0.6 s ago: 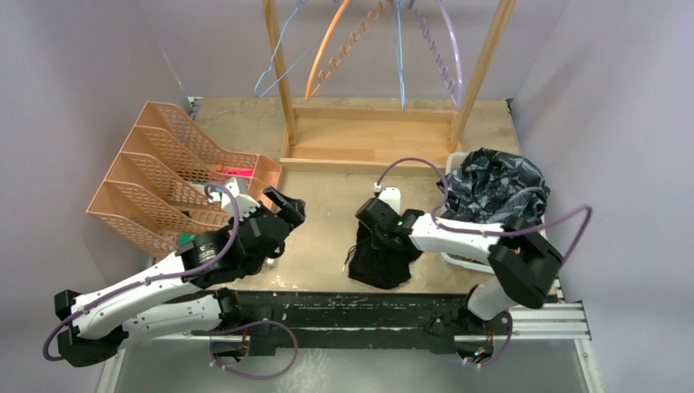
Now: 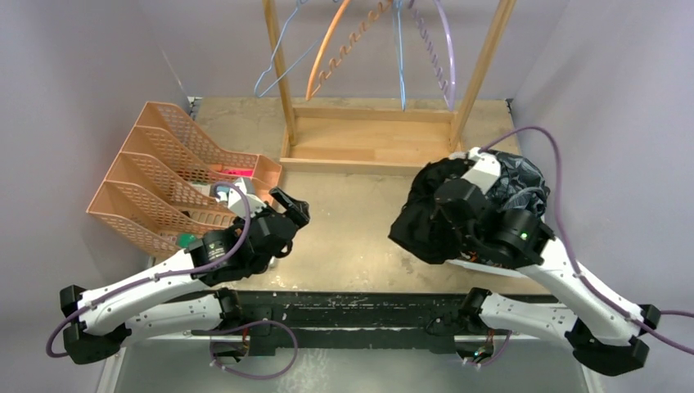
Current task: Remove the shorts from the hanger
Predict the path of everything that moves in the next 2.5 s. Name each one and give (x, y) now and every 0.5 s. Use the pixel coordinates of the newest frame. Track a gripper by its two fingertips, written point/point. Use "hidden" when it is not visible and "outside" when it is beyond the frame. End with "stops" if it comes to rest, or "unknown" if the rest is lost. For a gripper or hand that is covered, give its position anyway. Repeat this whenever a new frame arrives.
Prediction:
black shorts: (432, 213) (472, 194) (485, 200) (490, 213) stops
robot's left gripper: (280, 220)/(305, 203) (285, 220)/(310, 204) (284, 220)/(309, 204) (284, 220)/(309, 204) (277, 215)/(307, 201) (216, 175)/(253, 159)
robot's right gripper: (434, 200)/(438, 201) (485, 174)/(489, 176) (507, 192)/(511, 194) (490, 188)/(513, 203) (495, 151)/(528, 166) (480, 160)/(514, 169)

